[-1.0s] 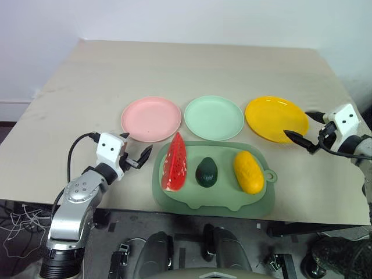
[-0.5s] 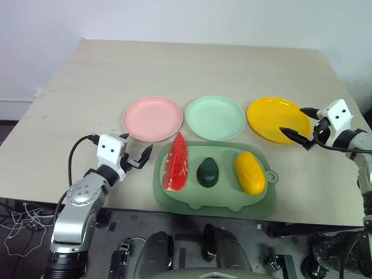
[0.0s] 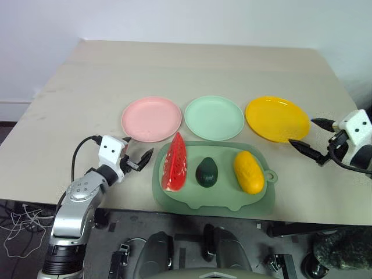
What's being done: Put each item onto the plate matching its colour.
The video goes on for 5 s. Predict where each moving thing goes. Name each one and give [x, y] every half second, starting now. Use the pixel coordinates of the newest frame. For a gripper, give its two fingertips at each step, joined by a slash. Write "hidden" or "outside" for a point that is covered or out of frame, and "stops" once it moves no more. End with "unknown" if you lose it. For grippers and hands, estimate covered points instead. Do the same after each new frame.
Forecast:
yellow mango: [249, 172] [249, 172] [249, 172] [249, 167] [260, 140] [276, 117] stops
left gripper: [131, 137]/[153, 148] [127, 141]/[147, 153] [127, 143]/[148, 155] [127, 143]/[149, 155] [126, 142]/[148, 153] [123, 139]/[146, 151] [119, 139]/[143, 151] [121, 136]/[144, 149] [120, 142]/[143, 154] stops
right gripper: [311, 120]/[288, 139] [285, 141]/[263, 157] [261, 154]/[242, 167] [256, 154]/[239, 170] [266, 131]/[248, 147] [277, 104]/[261, 122] [264, 101]/[247, 124] [227, 141]/[223, 171] [216, 155]/[206, 181] [213, 156]/[200, 180] [215, 156]/[203, 178]

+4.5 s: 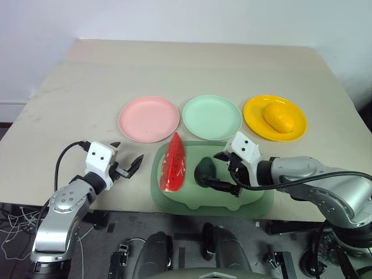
dark green avocado: [206, 172] [208, 169] [211, 167] [212, 166] [211, 153] [215, 124] [218, 120] [219, 121] [220, 126] stops
red watermelon slice: [174, 164] [174, 164] [174, 164] [174, 164] [174, 164] [174, 164] [174, 164] [174, 164] [174, 164] [171, 167] [178, 153]
left gripper: [121, 142]/[144, 154] [121, 142]/[144, 153] [121, 141]/[144, 153] [121, 140]/[145, 152] [122, 140]/[145, 152] [122, 140]/[146, 152] [124, 138]/[148, 149] [141, 130]/[166, 140] [158, 139]/[181, 149] [163, 160]/[185, 168] [171, 147]/[192, 153]
right gripper: [213, 156]/[200, 180] [215, 156]/[203, 178] [217, 156]/[206, 176] [219, 158]/[209, 176] [219, 145]/[210, 163] [223, 116]/[212, 134] [227, 110]/[215, 129] [240, 102]/[226, 127] [240, 109]/[226, 132] stops

